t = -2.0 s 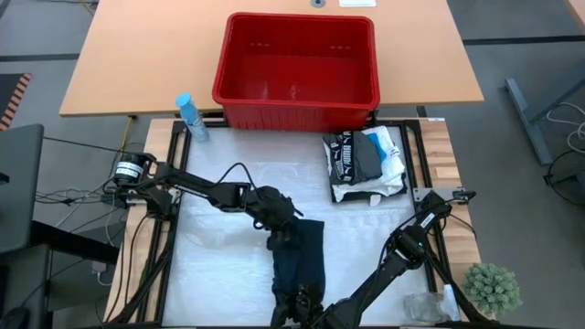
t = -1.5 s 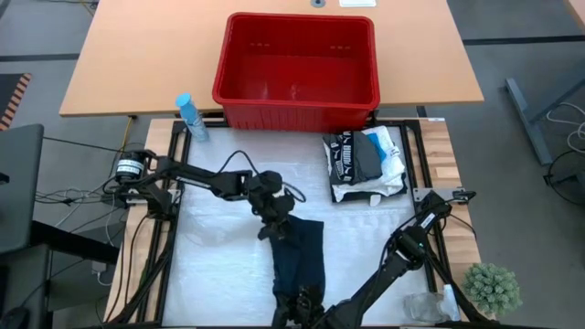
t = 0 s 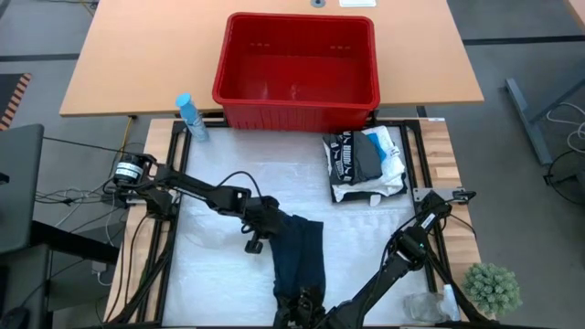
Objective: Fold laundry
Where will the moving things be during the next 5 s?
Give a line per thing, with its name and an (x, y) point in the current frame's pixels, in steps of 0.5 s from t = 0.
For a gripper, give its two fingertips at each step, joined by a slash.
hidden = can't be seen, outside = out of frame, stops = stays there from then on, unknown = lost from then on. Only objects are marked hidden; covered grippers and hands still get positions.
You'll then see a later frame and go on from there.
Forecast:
robot's right gripper: (277, 292)/(277, 291) (277, 292)/(277, 291) (276, 292)/(277, 291) (282, 300)/(283, 300) (296, 303)/(297, 303) (302, 309)/(306, 309) (311, 309)/(316, 308) (319, 317)/(324, 316) (294, 287)/(297, 287) (284, 262)/(286, 262) (305, 276)/(305, 276)

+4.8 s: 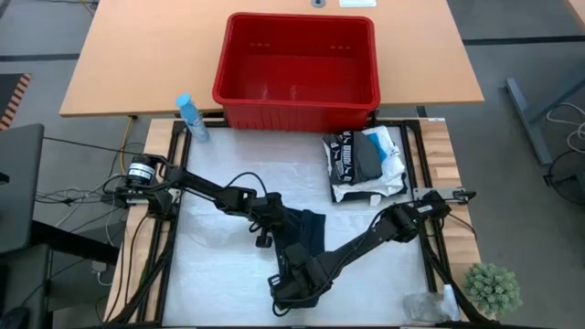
robot's left gripper: (280, 227)/(280, 227) (279, 227)/(279, 227) (282, 227)/(282, 228) (288, 224)/(287, 235) (271, 202)/(271, 215) (254, 174)/(257, 184) (257, 213)/(262, 220) (254, 219)/(259, 222) (275, 217)/(277, 228) (295, 246)/(296, 249) (298, 246)/(298, 246)
robot's right gripper: (293, 270)/(294, 270) (318, 279)/(320, 278) (312, 276)/(315, 275) (317, 278)/(324, 277) (321, 266)/(335, 261) (376, 232)/(390, 229) (351, 249)/(362, 247) (317, 247)/(328, 244) (323, 260)/(329, 250) (318, 259)/(320, 253) (317, 259)/(318, 258)

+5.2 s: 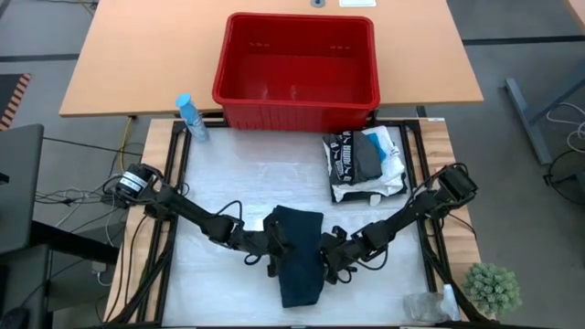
robot's left gripper: (298, 247)/(298, 247) (297, 259)/(297, 259) (293, 258)/(293, 258) stops
robot's right gripper: (317, 258)/(318, 256) (317, 255)/(317, 254) (313, 251)/(313, 249) (331, 277)/(325, 270) (326, 281)/(314, 267) (324, 280)/(312, 269) (321, 286)/(309, 275) (315, 280)/(306, 269) (313, 274)/(312, 273) (317, 280)/(316, 279) (313, 271)/(313, 271)

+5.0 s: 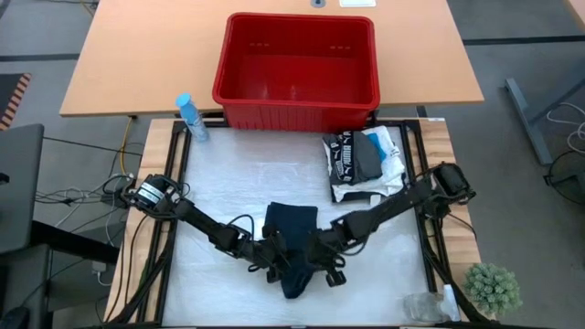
dark navy shorts: (293, 246) (291, 243) (289, 239) (288, 231) (289, 222) (291, 207) (295, 198) (296, 194) (297, 192) (296, 188) (297, 186)
robot's left gripper: (290, 255)/(290, 255) (290, 257)/(290, 257) (291, 256)/(291, 256) (280, 244)/(280, 244) (270, 245)/(270, 245) (272, 244)/(272, 244) (274, 223)/(274, 223) (279, 213)/(279, 213) (281, 203)/(281, 203) (285, 204)/(285, 204) (286, 196)/(286, 196)
robot's right gripper: (313, 271)/(313, 271) (306, 259)/(306, 258) (305, 255)/(304, 255) (299, 251)/(299, 250) (297, 237)/(297, 237) (296, 222)/(296, 222) (297, 203)/(297, 203) (298, 196)/(298, 196) (297, 193)/(297, 193) stops

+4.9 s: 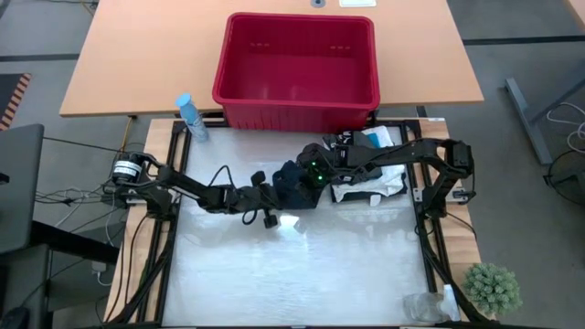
dark navy shorts: (297, 186) (298, 186) (298, 186) (298, 186) (298, 187) (298, 187) (298, 187) (298, 187) (298, 187) (298, 204) (294, 229)
robot's left gripper: (286, 196)/(286, 196) (287, 200)/(287, 200) (286, 199)/(286, 199) (286, 199)/(286, 199) (286, 198)/(286, 198) (284, 178)/(284, 178) (287, 180)/(287, 180) (291, 182)/(291, 182) (289, 188)/(289, 188) (283, 205)/(283, 205) (283, 240)/(283, 240)
robot's right gripper: (294, 191)/(294, 191) (294, 191)/(294, 190) (299, 190)/(302, 188) (307, 187)/(313, 184) (299, 181)/(305, 178) (301, 192)/(304, 188) (301, 194)/(301, 193) (302, 192)/(302, 192) (306, 194)/(306, 193) (307, 217)/(307, 216) (323, 256)/(324, 255)

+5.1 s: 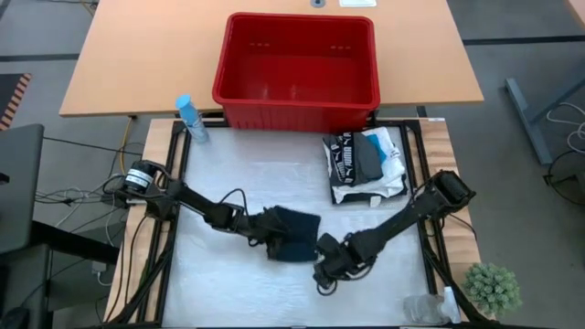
dark navy shorts: (292, 234) (292, 245) (292, 245) (292, 245) (291, 242) (291, 239) (286, 233) (282, 207) (303, 173) (316, 150) (338, 134)
robot's left gripper: (284, 243)/(284, 243) (293, 239)/(293, 239) (292, 233)/(292, 233) (291, 232)/(291, 232) (292, 229)/(292, 229) (291, 225)/(291, 225) (283, 182)/(283, 182) (261, 162)/(261, 162) stops
robot's right gripper: (327, 263)/(328, 261) (321, 271)/(332, 263) (306, 259)/(321, 256) (303, 259)/(318, 257) (300, 252)/(314, 251) (305, 248)/(308, 248) (299, 244)/(300, 244) (290, 208)/(291, 208) (307, 176)/(308, 176) (319, 149)/(320, 148) (350, 135)/(351, 134)

